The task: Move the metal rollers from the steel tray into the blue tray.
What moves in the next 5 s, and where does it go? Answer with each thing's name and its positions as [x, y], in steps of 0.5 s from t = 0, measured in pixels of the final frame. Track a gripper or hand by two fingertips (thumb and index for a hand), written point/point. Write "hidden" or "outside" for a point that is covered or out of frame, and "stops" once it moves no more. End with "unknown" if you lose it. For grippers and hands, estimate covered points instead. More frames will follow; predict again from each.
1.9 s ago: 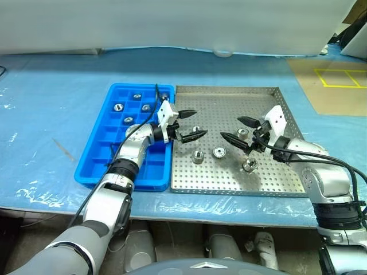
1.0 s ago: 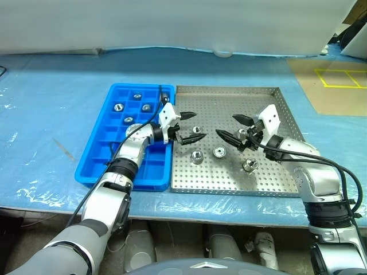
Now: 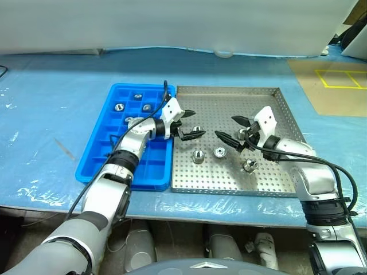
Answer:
metal roller: [198, 131] [196, 131] [199, 122] [166, 106] [126, 116] [134, 112] [139, 119] [127, 127] [111, 133] [101, 137] [101, 135]
metal roller: [198, 156] [197, 157] [196, 156] [203, 158] [218, 161] [223, 162] [221, 161] [211, 159] [198, 156] [190, 154] [188, 147]
metal roller: [220, 152] [218, 152] [217, 152] [226, 155] [239, 161] [244, 163] [241, 162] [231, 158] [219, 153] [212, 150] [213, 150]
metal roller: [243, 134] [241, 134] [240, 134] hidden [272, 147] [275, 149] [274, 147] [261, 141] [244, 135] [234, 131] [235, 132]
metal roller: [250, 165] [249, 165] [248, 164] [256, 170] hidden hidden hidden hidden hidden [243, 160] [244, 161]
blue compartment tray: [132, 136] [130, 136] [130, 136] [139, 134] [157, 130] [164, 128] [161, 129] [149, 132] [133, 136] [123, 139] [122, 138]
left gripper: [196, 113]/[206, 132] [197, 121]/[203, 138] [201, 118]/[204, 125] [165, 103]/[171, 107] [122, 113]/[132, 113] [131, 109]/[141, 109] [132, 112]/[146, 115] [155, 124]/[166, 133] [186, 137]/[191, 153] [203, 146]/[204, 164] [199, 143]/[201, 153]
right gripper: [231, 117]/[214, 132] [237, 121]/[219, 136] [237, 121]/[219, 135] [201, 106]/[187, 121] [171, 108]/[163, 127] [169, 112]/[162, 131] [174, 113]/[165, 132] [196, 116]/[184, 132] [224, 119]/[207, 133] [237, 119]/[217, 132] [228, 117]/[210, 131]

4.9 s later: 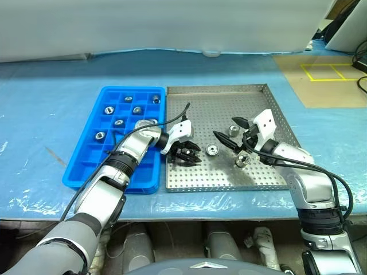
metal roller: [100, 136] [104, 133] [121, 126] [142, 120] [151, 119] [152, 119] [115, 130] [99, 138] stops
metal roller: [188, 153] [188, 123] [156, 124] [128, 139] [130, 145] [132, 145] [100, 162] [86, 174] stops
metal roller: [212, 150] [216, 151] hidden hidden hidden hidden [224, 152] [210, 150] stops
metal roller: [234, 131] [239, 133] [258, 140] [278, 150] [287, 155] [288, 155] hidden [232, 130] stops
metal roller: [243, 160] [247, 163] [263, 172] [281, 183] [289, 189] [290, 189] [253, 166] [240, 160] stops
blue compartment tray: [122, 139] [125, 137] [143, 133] [163, 129] [172, 128] [173, 128] [135, 133] [119, 140] stops
left gripper: [201, 150]/[201, 161] [194, 115]/[202, 122] [156, 115]/[167, 120] [122, 130]/[136, 132] [119, 131]/[139, 133] [130, 116]/[154, 120] [187, 106]/[204, 119] [217, 116]/[228, 134] [219, 124]/[227, 137] [221, 131]/[226, 139] [211, 129]/[219, 141]
right gripper: [232, 118]/[213, 131] [213, 115]/[198, 129] [176, 116]/[168, 134] [153, 120]/[148, 141] [154, 123]/[148, 144] [165, 117]/[159, 138] [217, 115]/[201, 129] [244, 125]/[224, 137] [243, 127]/[224, 139] [243, 129]/[223, 141] [267, 115]/[244, 125]

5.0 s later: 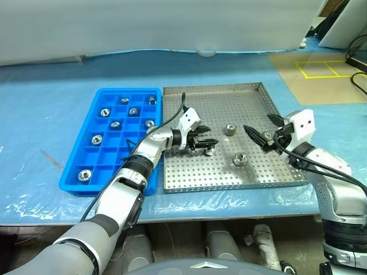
metal roller: [97, 140] [97, 140] [97, 140] [114, 133] [133, 126] [144, 122] [145, 121] [126, 127] [106, 135] [102, 137] [102, 136]
metal roller: [85, 175] [84, 176] [85, 176] [98, 165] [115, 155] [126, 150] [127, 149] [110, 158] [92, 170] [87, 173] [87, 172]
metal roller: [209, 150] [209, 150] [206, 136] [176, 124] [148, 132] [140, 137] [145, 138] hidden [111, 156] stops
metal roller: [231, 130] [231, 130] [231, 130] hidden hidden hidden hidden [246, 136] [239, 133] [235, 131] [221, 104]
metal roller: [240, 159] [240, 159] [241, 160] [256, 169] hidden hidden hidden [253, 166] [247, 163] [243, 160] [244, 160]
blue compartment tray: [118, 141] [118, 142] [118, 142] [135, 136] [154, 132] [164, 130] [165, 129] [147, 133] [127, 137] [122, 139] [123, 139]
left gripper: [211, 129]/[219, 141] [214, 140]/[220, 154] [210, 130]/[215, 138] [176, 117]/[184, 123] [144, 125]/[155, 129] [137, 131]/[148, 135] [137, 127]/[156, 133] [171, 122]/[188, 133] [202, 125]/[214, 141] [202, 128]/[213, 146] [194, 122]/[207, 139]
right gripper: [267, 115]/[244, 125] [266, 115]/[243, 126] [250, 109]/[230, 121] [204, 113]/[195, 130] [175, 121]/[174, 141] [170, 126]/[170, 147] [174, 126]/[173, 146] [216, 117]/[204, 131] [249, 118]/[228, 123] [237, 127]/[222, 134] [221, 101]/[213, 106]

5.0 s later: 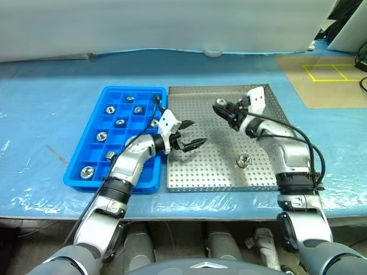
metal roller: [102, 136] [123, 129] [138, 123] [137, 123] [116, 131] [99, 138] [100, 138] [100, 138] [103, 137] [102, 133] [103, 132]
metal roller: [87, 172] [105, 161] [119, 153] [118, 153] [100, 164] [85, 175] [85, 175] [85, 175] [88, 172] [83, 167] [83, 165]
metal roller: [111, 156] [129, 148] [142, 143] [141, 143] [123, 150] [108, 158] [108, 158] [108, 157] [111, 156] [107, 153] [107, 152]
metal roller: [221, 104] [180, 108] [164, 125] hidden hidden [126, 155] [127, 155] hidden hidden [114, 108] hidden
metal roller: [244, 160] hidden hidden hidden hidden [241, 161] [242, 158] [237, 149] [228, 142] [217, 137] [213, 137]
blue compartment tray: [123, 139] [143, 134] [158, 130] [157, 130] [136, 135] [120, 140] [120, 140] [120, 140] [123, 139] stops
left gripper: [194, 122]/[207, 139] [162, 127]/[179, 140] [149, 130]/[169, 142] [166, 129]/[184, 142] [198, 131]/[210, 148] [218, 135]/[227, 155] [215, 135]/[225, 155] [209, 133]/[220, 153] [199, 131]/[211, 149] [192, 131]/[205, 149] [191, 130]/[204, 148]
right gripper: [221, 101]/[213, 106] [181, 105]/[173, 113] [165, 117]/[160, 129] [181, 120]/[173, 134] [217, 127]/[203, 140] [245, 144]/[227, 151] [243, 149]/[230, 154] [234, 145]/[225, 149] [222, 138]/[216, 144] [211, 133]/[205, 140] [208, 133]/[201, 140]
human hand: outside outside outside outside outside outside [179, 114]/[169, 113] [122, 151]/[113, 150] [123, 158]/[114, 148] [122, 115]/[107, 109] [253, 140]/[234, 128]

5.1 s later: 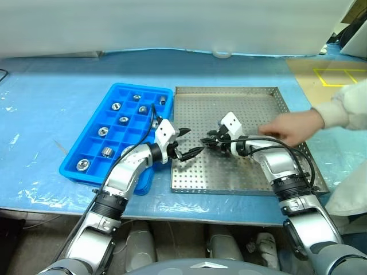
metal roller: [103, 132] [115, 127] [132, 120] [150, 116] [140, 118] [113, 126] [122, 123] [149, 116] [158, 114] [156, 114] [145, 117]
metal roller: [83, 165] [93, 158] [109, 147] [126, 141] [117, 144] [92, 157] [100, 152] [126, 140] [135, 137] [133, 138] [122, 142]
metal roller: [107, 152] hidden [134, 140] [149, 135] hidden hidden [130, 142] [150, 137] [158, 134] [156, 135] [159, 129]
metal roller: hidden hidden [296, 180] [313, 195] [303, 185] hidden [289, 174] [312, 194] [320, 201] [318, 199] [307, 190]
metal roller: [213, 136] [183, 101] [162, 121] [161, 125] hidden [110, 137] [125, 133] [150, 128] [158, 126] [157, 125] [161, 118]
blue compartment tray: [123, 136] [134, 133] [151, 129] [169, 127] [159, 127] [132, 133] [141, 130] [168, 127] [176, 126] [174, 126] [163, 127]
left gripper: [191, 129]/[204, 147] [158, 107]/[176, 119] [128, 123]/[151, 130] [124, 124]/[148, 131] [153, 116]/[171, 127] [170, 99]/[187, 110] [131, 92]/[153, 99] [110, 111]/[135, 116] [118, 112]/[142, 119] [126, 112]/[148, 120] [137, 110]/[158, 119]
right gripper: [207, 133]/[200, 140] [175, 96]/[171, 101] [151, 117]/[148, 126] [155, 119]/[147, 130] [184, 106]/[172, 117] [204, 105]/[188, 113] [170, 105]/[159, 115] [147, 113]/[136, 124] [153, 113]/[146, 119] [160, 115]/[149, 124] [166, 112]/[155, 119]
human hand: [279, 146]/[260, 132] [298, 175]/[287, 156] outside outside outside outside outside outside outside outside outside

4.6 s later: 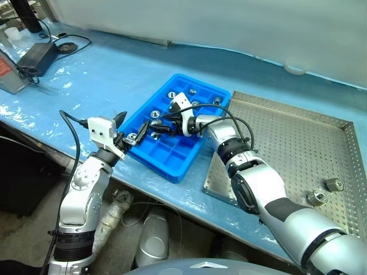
metal roller: [155, 115] [142, 118] [128, 121] [121, 122] [121, 123] [121, 123] [119, 123] [134, 119] [137, 117] stops
metal roller: [132, 138] [119, 143] [107, 149] [100, 152] [100, 152] [100, 152] [97, 152] [111, 146] [114, 144] stops
metal roller: [155, 135] [160, 128] [165, 120] [167, 116] [166, 117] [159, 105] [134, 104] [121, 128] [127, 128] hidden hidden
metal roller: [317, 198] [305, 188] [293, 177] [286, 171] [286, 171] [286, 171] [285, 171] [296, 180] stops
metal roller: [157, 124] [163, 116] [169, 108] [171, 103] [170, 105] [171, 90] [173, 88] [153, 95] [157, 100] [158, 106] [159, 118]
blue compartment tray: [174, 126] [161, 128] [148, 129] [140, 130] [140, 130] [140, 130] [138, 131] [153, 128] [156, 127] stops
left gripper: [127, 112]/[149, 120] [139, 110]/[160, 119] [152, 108]/[171, 118] [162, 109]/[180, 120] [163, 112]/[183, 118] [162, 101]/[174, 101] [141, 101]/[151, 99] [118, 127]/[138, 125] [122, 125]/[142, 125] [123, 119]/[146, 121] [129, 116]/[150, 120]
right gripper: [161, 116]/[149, 126] [168, 111]/[157, 117] [174, 105]/[165, 109] [177, 100]/[169, 104] [177, 102]/[168, 105] [178, 89]/[171, 91] [179, 86]/[173, 87] [159, 93]/[151, 95] [163, 98]/[155, 100] [165, 104]/[157, 106] [160, 114]/[154, 118]

